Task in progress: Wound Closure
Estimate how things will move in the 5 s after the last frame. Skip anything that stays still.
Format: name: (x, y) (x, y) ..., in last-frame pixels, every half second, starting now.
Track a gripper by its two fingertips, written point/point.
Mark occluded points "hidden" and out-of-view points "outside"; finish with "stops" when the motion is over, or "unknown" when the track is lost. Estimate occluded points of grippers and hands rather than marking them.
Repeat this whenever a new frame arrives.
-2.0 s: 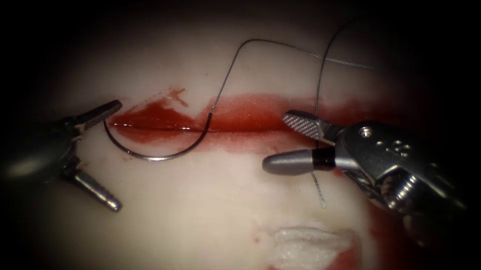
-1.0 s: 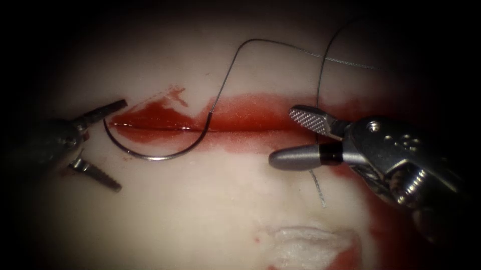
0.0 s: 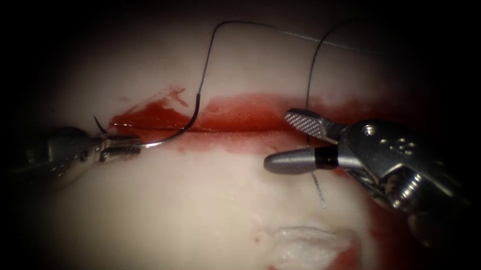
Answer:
curved suture needle: (153, 130) (164, 142) (164, 142) (172, 162) (181, 184) (184, 195) (188, 196) (212, 178) (239, 156) (263, 141) (233, 146)
suture thread: (297, 52) (300, 55) (292, 50) (285, 49) (285, 53) (286, 56) (286, 55) (290, 53) (294, 51) (297, 49) (289, 46)
left gripper: (140, 140)/(140, 151) (152, 152)/(152, 164) (156, 157)/(158, 169) (168, 180)/(173, 190) (180, 202)/(185, 210) (185, 213)/(189, 219) (190, 216)/(193, 221) (163, 183)/(178, 208) (128, 141)/(159, 191) (110, 120)/(139, 174) (171, 183)/(173, 199)
right gripper: (286, 115)/(265, 163) (285, 117)/(263, 164) (285, 127)/(263, 157) (288, 125)/(253, 141) (273, 128)/(232, 141) (245, 143)/(210, 153) (225, 146)/(213, 151) (233, 125)/(226, 131) (247, 100)/(241, 108) (256, 81)/(252, 93) (224, 71)/(220, 85)

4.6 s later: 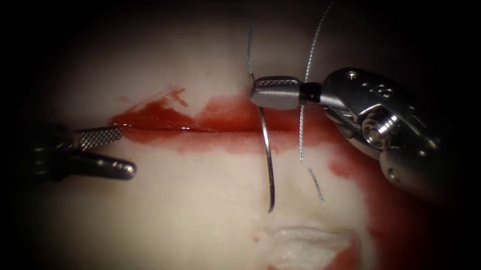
curved suture needle: (265, 143) (225, 146) (190, 155) (189, 165) (189, 175) (188, 185) (194, 194) (197, 186) (200, 143) (191, 73) (169, 58)
suture thread: (297, 49) (287, 45) (274, 43) (276, 45) (277, 47) (278, 49) (282, 51) (277, 50) (281, 46) (287, 44) (277, 46)
left gripper: (119, 133)/(135, 171) (183, 195)/(182, 206) (198, 181)/(195, 201) (196, 191)/(194, 206) (195, 200)/(193, 210) (194, 209)/(192, 215) (200, 217)/(197, 222) (181, 211)/(179, 215) (155, 179)/(153, 202) (149, 144)/(146, 183) (167, 155)/(168, 177)
right gripper: (255, 83)/(251, 96) (216, 67)/(212, 83) (180, 69)/(177, 87) (190, 80)/(183, 107) (199, 91)/(190, 128) (208, 102)/(197, 148) (201, 110)/(189, 156) (190, 112)/(182, 141) (190, 77)/(185, 92) (187, 15)/(183, 26) (155, 5)/(152, 16)

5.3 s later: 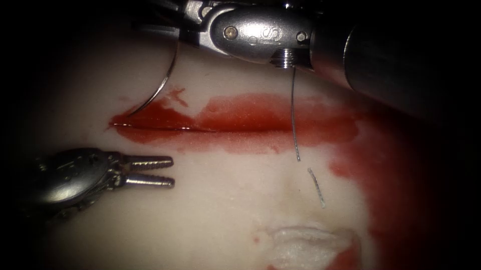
curved suture needle: (162, 70) (165, 73) (169, 78) (172, 72) (168, 68) (168, 68) (168, 69) (168, 70) (158, 100) (148, 130) (140, 155)
suture thread: (277, 41) (277, 41) (280, 41) (285, 42) (287, 43) (287, 43) (287, 43) (287, 43) (279, 45) (270, 46) (263, 47)
left gripper: (172, 161)/(174, 183) (171, 161)/(172, 183) (160, 156)/(162, 191) (127, 127)/(122, 173) (94, 99)/(77, 140) outside (165, 57)/(159, 86) (162, 79)/(159, 96) (151, 115)/(150, 129) (139, 151)/(142, 162) (130, 180)/(135, 189)
right gripper: (135, 9)/(132, 25) (146, 2)/(141, 21) (184, 1)/(155, 39) (226, 24)/(201, 52) (261, 63)/(243, 86) (265, 68)/(248, 94) (265, 68)/(247, 97) (263, 67)/(245, 96) (247, 79)/(224, 105) (231, 91)/(203, 114) (214, 101)/(182, 121)

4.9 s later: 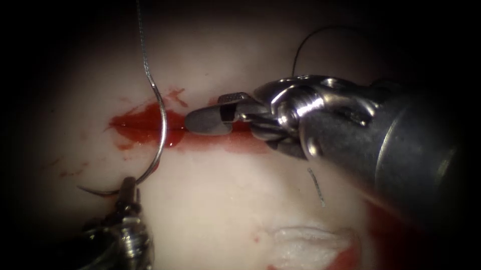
curved suture needle: (140, 154) (140, 159) (140, 163) (142, 164) (162, 143) (215, 107) (195, 106) (172, 113) (165, 113) (160, 121) (155, 121)
suture thread: (263, 46) (263, 48) (263, 49) (264, 49) (272, 47) (288, 45) (284, 43) (277, 43) (274, 43) stops
left gripper: (130, 179)/(135, 188) (131, 184)/(136, 192) (132, 188)/(137, 195) (124, 179)/(144, 209) (84, 121)/(156, 228) (79, 103)/(110, 137) (130, 148)/(146, 164) (165, 173)/(173, 179) (177, 170)/(177, 176) (170, 147)/(172, 166) (171, 164)/(171, 173)
right gripper: (219, 100)/(186, 121) (195, 105)/(170, 120) (170, 109)/(154, 119) (152, 110)/(143, 116) (168, 92)/(162, 99) (204, 52)/(199, 62) (174, 29)/(173, 45) (150, 35)/(147, 52) (140, 33)/(138, 51) (136, 41)/(134, 60) (131, 40)/(128, 59)

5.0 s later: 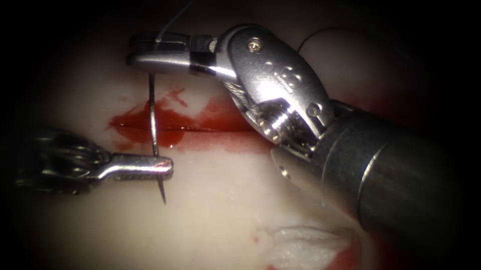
curved suture needle: (155, 121) (163, 127) (162, 111) (169, 117) (168, 112) (164, 104) (157, 95) (150, 85) (150, 73) (153, 59) (153, 64)
suture thread: (271, 45) (294, 49) (278, 43) (274, 43) (273, 43) (268, 46) (262, 52) (256, 57) (254, 58) (254, 56) (254, 64)
left gripper: (171, 164)/(171, 173) (162, 174)/(162, 183) (167, 158)/(169, 172) (179, 169)/(182, 181) (176, 160)/(180, 171) (167, 156)/(170, 166) (153, 155)/(155, 165) (140, 154)/(140, 163) (140, 160)/(139, 169) (149, 170)/(148, 178) (154, 168)/(153, 178)
right gripper: (131, 40)/(128, 59) (158, 39)/(148, 98) (151, 49)/(145, 82) (156, 38)/(148, 73) (153, 41)/(147, 63) (147, 39)/(143, 55) (141, 34)/(138, 49) (135, 28)/(132, 43) (135, 19)/(133, 33) (140, 7)/(137, 20) (138, 13)/(135, 31)

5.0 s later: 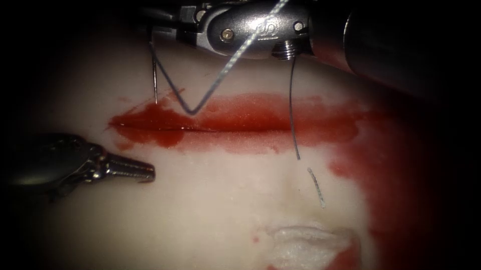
curved suture needle: (153, 64) (150, 69) (149, 73) (148, 78) (149, 84) (149, 88) (148, 93) (148, 96) (149, 94) stops
suture thread: (254, 64) (252, 68) (252, 73) (252, 78) (252, 84) (253, 89) (253, 94) (253, 96) (251, 94) (250, 91) (250, 90)
left gripper: (154, 168)/(153, 178) (154, 170)/(154, 180) (155, 174)/(155, 184) (155, 177)/(155, 187) (153, 184)/(153, 193) (154, 192)/(153, 201) (154, 200)/(154, 209) (156, 210)/(156, 219) (155, 198)/(154, 208) (152, 162)/(151, 172) (162, 146)/(162, 154)
right gripper: (138, 13)/(135, 31) (133, 21)/(130, 36) (128, 26)/(126, 39) (125, 33)/(123, 46) (123, 41)/(122, 56) (120, 47)/(120, 62) (118, 53)/(119, 68) (119, 57)/(119, 72) (123, 55)/(122, 70) (125, 51)/(125, 66) (125, 50)/(125, 65)

